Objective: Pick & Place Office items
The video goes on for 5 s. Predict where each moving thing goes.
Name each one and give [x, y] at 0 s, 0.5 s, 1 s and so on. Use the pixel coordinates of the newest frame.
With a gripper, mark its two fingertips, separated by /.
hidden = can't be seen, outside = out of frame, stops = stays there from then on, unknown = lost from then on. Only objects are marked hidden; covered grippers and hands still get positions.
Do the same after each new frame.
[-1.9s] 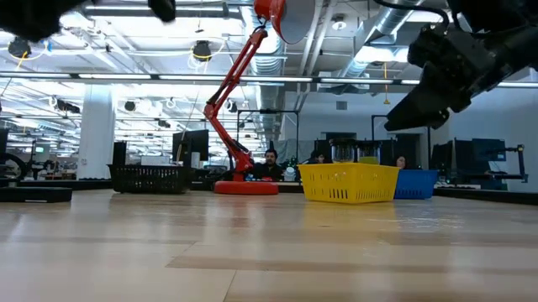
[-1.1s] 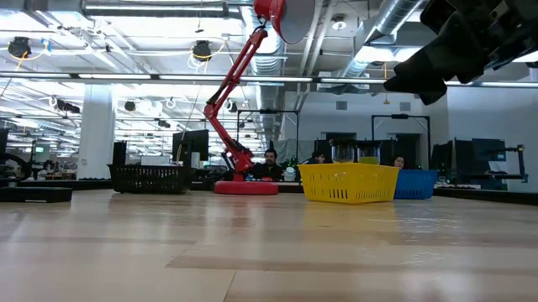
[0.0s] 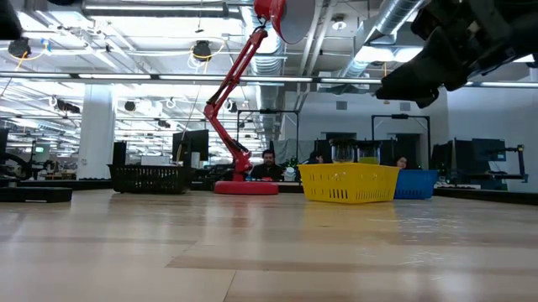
hourglass with yellow sand: hidden hidden hidden hidden [129, 143] [265, 103] [289, 88] [280, 138] [264, 165] [259, 167] [259, 167]
robot's left gripper: outside outside outside outside [148, 142]/[139, 133] [266, 100]/[271, 88] [292, 91]/[298, 80] [293, 138]/[300, 131] [272, 164]/[278, 159] [274, 151]/[280, 147] [272, 51]/[278, 32]
robot's right gripper: [382, 83]/[376, 94] [383, 82]/[377, 93] [383, 82]/[377, 93] [383, 82]/[377, 93] [385, 87]/[379, 97] [385, 87]/[379, 97] [381, 85]/[375, 95] [380, 95]/[375, 104] [379, 94]/[375, 104] [379, 94]/[376, 104] [373, 97]/[371, 107]

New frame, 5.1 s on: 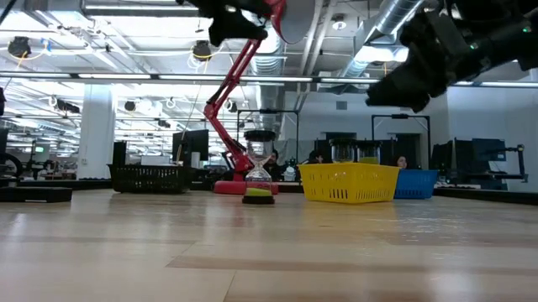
hourglass with yellow sand: [259, 167] [259, 167] [259, 167] [259, 167] [260, 167] [265, 163] [272, 156] [281, 138] [326, 90] [343, 133] [342, 137]
robot's left gripper: [266, 37]/[270, 16] [222, 67]/[223, 48] [216, 61]/[213, 40] [214, 54]/[210, 32] stops
robot's right gripper: [368, 94]/[366, 103] [326, 47]/[323, 56] [244, 98]/[249, 101] [232, 119]/[239, 120] [237, 143]/[245, 145] [245, 153]/[253, 153] [248, 155]/[255, 156] [267, 129]/[271, 132] [313, 83]/[319, 88] [327, 124]/[335, 123] [327, 138]/[334, 134]

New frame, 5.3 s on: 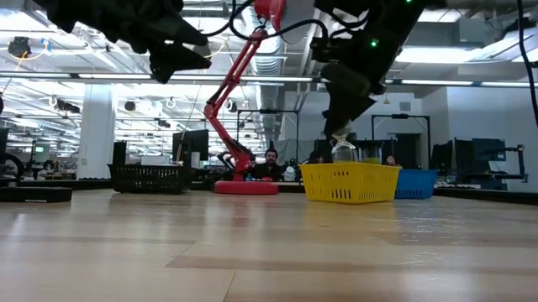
hourglass with yellow sand: [341, 139] [355, 135] [369, 132] [359, 144] [360, 167] stops
robot's left gripper: [210, 65]/[206, 45] [211, 64]/[208, 44] [213, 60]/[210, 39] [215, 55]/[212, 34] stops
robot's right gripper: [326, 134]/[335, 131] [347, 120]/[352, 118] [357, 122]/[363, 122] [347, 137]/[354, 138] [344, 154]/[354, 153] [351, 121]/[360, 123] [390, 84]/[394, 99] [468, 65]/[458, 88] outside outside outside

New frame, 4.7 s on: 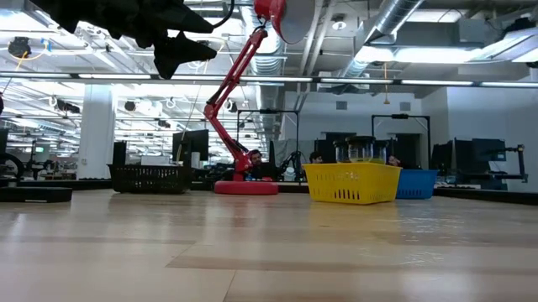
black wristwatch with gold face: hidden hidden hidden [471, 55] [358, 80] [342, 88] [355, 91] [364, 92] [351, 89] [339, 85] [300, 72]
robot's left gripper: [216, 54]/[212, 32] [216, 54]/[212, 32] [216, 54]/[212, 32] [216, 54]/[212, 32] [216, 54]/[212, 32] [216, 58]/[214, 35] [239, 67]/[238, 44] [240, 64]/[241, 40] [245, 61]/[247, 37] [263, 82]/[267, 56] [275, 73]/[276, 46]
robot's right gripper: [450, 252]/outside outside outside outside [335, 107]/[335, 107] [272, 86]/[272, 86] [304, 97]/[304, 97] [365, 102]/[365, 102] [339, 83]/[339, 83] [310, 87]/[310, 87] [268, 77]/[268, 77]

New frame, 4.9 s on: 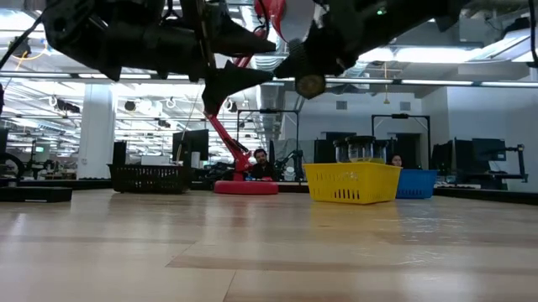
black wristwatch with gold face: [305, 71] [279, 75] [298, 86] [299, 77] [282, 55] [282, 59] [281, 58] [282, 58] [282, 59] [278, 61] [269, 70]
robot's left gripper: [274, 77]/[276, 51] [275, 68]/[275, 40] [275, 68]/[275, 40] [275, 65]/[274, 35] [275, 63]/[275, 33] [276, 56]/[275, 25] [276, 41]/[275, 32] [276, 36]/[276, 35] [276, 37]/[276, 35] stops
robot's right gripper: [275, 74]/[275, 74] [247, 76]/[247, 76] [253, 82]/[253, 82] [281, 86]/[281, 86] [259, 59]/[259, 59] [258, 61]/[258, 61] [257, 61]/[257, 61] [259, 64]/[259, 64] [263, 75]/[263, 75] [257, 71]/[257, 71] [258, 85]/[264, 87]

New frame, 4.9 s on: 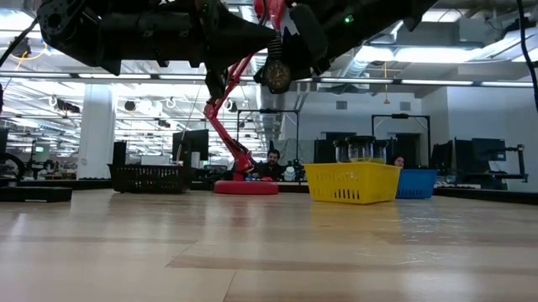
black wristwatch with gold face: [276, 66] [243, 86] [210, 105] [177, 128] [147, 160] [145, 166] hidden hidden hidden hidden hidden
robot's left gripper: [276, 38]/[276, 37] [272, 78]/[273, 77] [260, 90]/[261, 90] [191, 105]/[192, 105] [156, 148]/[157, 148] [153, 151]/[155, 151] [150, 146]/[161, 145] [170, 111]/[178, 102] outside [192, 13]/outside outside
robot's right gripper: [255, 80]/[260, 83] [284, 91]/[287, 94] [312, 111]/[316, 115] [299, 93]/[305, 101] [289, 88]/[296, 97] [283, 85]/[291, 95] [283, 84]/[291, 94] [282, 83]/[290, 93] [262, 62]/[272, 76] [261, 72]/[271, 83] [262, 70]/[269, 79]

